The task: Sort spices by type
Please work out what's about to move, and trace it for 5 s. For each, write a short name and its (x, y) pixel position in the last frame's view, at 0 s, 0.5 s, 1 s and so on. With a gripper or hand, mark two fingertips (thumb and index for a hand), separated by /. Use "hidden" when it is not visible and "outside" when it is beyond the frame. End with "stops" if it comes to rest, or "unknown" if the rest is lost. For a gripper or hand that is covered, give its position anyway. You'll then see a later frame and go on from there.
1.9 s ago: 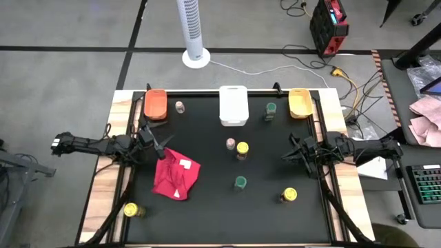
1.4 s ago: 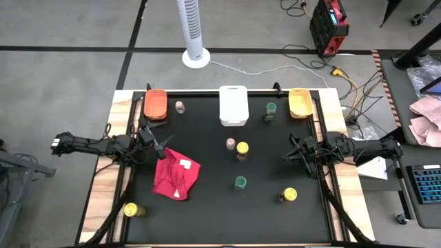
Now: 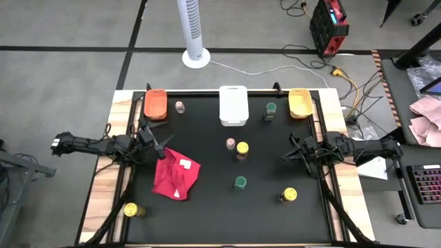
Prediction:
right gripper: (281, 157)/(282, 159) (281, 157)/(282, 159) (281, 157)/(282, 159) (281, 157)/(282, 159) (281, 157)/(282, 159) (281, 155)/(282, 158) (282, 148)/(283, 150) (284, 137)/(284, 139) (279, 133)/(279, 135) (276, 131)/(276, 133) (266, 129)/(266, 131)

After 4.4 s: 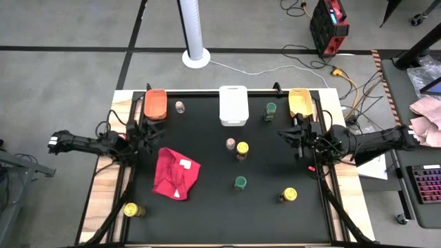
left gripper: (166, 120)/(167, 131) (170, 122)/(170, 132) (174, 126)/(172, 136) (178, 131)/(177, 142) (182, 136)/(184, 149) (185, 141)/(186, 153) (187, 145)/(188, 158) (186, 123)/(189, 134) (179, 105)/(188, 112) (175, 103)/(187, 108) (174, 103)/(186, 108)
right gripper: (277, 132)/(277, 134) (270, 128)/(270, 130) (251, 130)/(251, 132) (239, 136)/(239, 138) (239, 142)/(239, 144) (241, 142)/(241, 144) (242, 143)/(242, 145) (245, 141)/(245, 144) (248, 134)/(248, 136) stops

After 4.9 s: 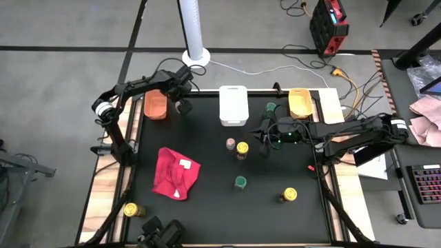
small pink-capped spice shaker: (180, 107) (180, 107) (180, 107) (180, 107) hidden hidden hidden hidden (202, 99) hidden (189, 113)
left gripper: (174, 103)/(186, 108) (174, 104)/(186, 108) (174, 105)/(186, 109) (175, 105)/(185, 110) (175, 105)/(184, 110) (176, 105)/(184, 110) (182, 102)/(190, 105) (194, 97)/(201, 99) (195, 99)/(203, 101) (187, 105)/(196, 107) (185, 112)/(194, 114)
right gripper: (250, 131)/(250, 133) (250, 131)/(250, 133) (250, 131)/(250, 133) (249, 131)/(249, 133) (248, 131)/(248, 133) (248, 132)/(248, 134) (252, 132)/(252, 134) (259, 134)/(259, 136) (264, 135)/(264, 137) stops

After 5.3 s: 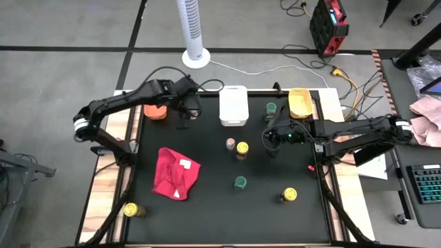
small pink-capped spice shaker: (194, 114) (214, 108) (226, 103) (229, 102) hidden hidden hidden hidden hidden hidden hidden
left gripper: (190, 113)/(198, 114) (209, 107)/(218, 109) (222, 101)/(230, 103) (225, 100)/(233, 102) (224, 98)/(232, 100) (222, 95)/(230, 96) (223, 96)/(231, 97) stops
right gripper: (265, 134)/(265, 136) (264, 134)/(264, 136) (269, 135)/(269, 137) (275, 135)/(275, 138) stops
human hand: outside outside outside (209, 246)/(218, 235) (211, 244)/(218, 228) (206, 242)/(212, 223) (206, 245)/(212, 226) (209, 247)/(214, 229) (209, 247)/(214, 231) (208, 246)/(213, 228) (207, 246)/(213, 226)

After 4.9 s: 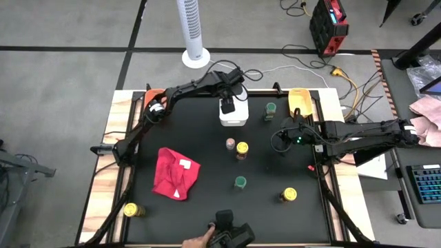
left gripper: (224, 99)/(232, 99) (223, 99)/(234, 100) (221, 99)/(233, 101) (219, 99)/(231, 103) (218, 100)/(229, 104) (189, 112)/(194, 122) (174, 111)/(177, 121) (174, 109)/(176, 119) (174, 107)/(177, 118) (178, 106)/(180, 117) (180, 107)/(182, 118)
right gripper: (278, 135)/(278, 137) (278, 135)/(278, 137) (277, 134)/(277, 137) (277, 134)/(277, 136) (276, 133)/(276, 136) (265, 121)/(267, 126) (256, 114)/(258, 124) (265, 101)/(268, 114) (267, 100)/(273, 111) (267, 102)/(273, 113) (268, 104)/(272, 114)

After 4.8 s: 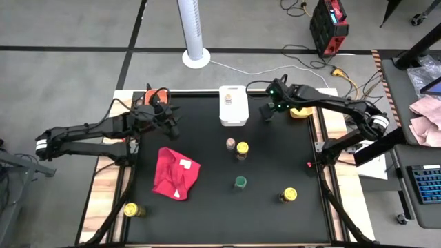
green-capped spice bottle: (270, 112) (270, 112) (270, 112) (263, 107) (256, 102) (245, 102) (222, 112) (211, 114) (208, 116) (209, 117) (209, 120)
left gripper: (180, 107)/(182, 118) (181, 107)/(183, 118) (181, 107)/(183, 118) (181, 108)/(183, 119) (181, 108)/(183, 120) (183, 109)/(185, 122) (193, 111)/(194, 125) (200, 111)/(201, 126) (204, 112)/(204, 125) (205, 114)/(206, 125) (206, 117)/(207, 126)
right gripper: (267, 103)/(272, 114) (268, 104)/(272, 114) (269, 105)/(271, 114) (263, 101)/(266, 110) (257, 97)/(260, 106) (248, 96)/(250, 106) (226, 105)/(228, 115) (215, 107)/(217, 117) (213, 108)/(214, 119) (216, 108)/(216, 121) (222, 109)/(221, 125)

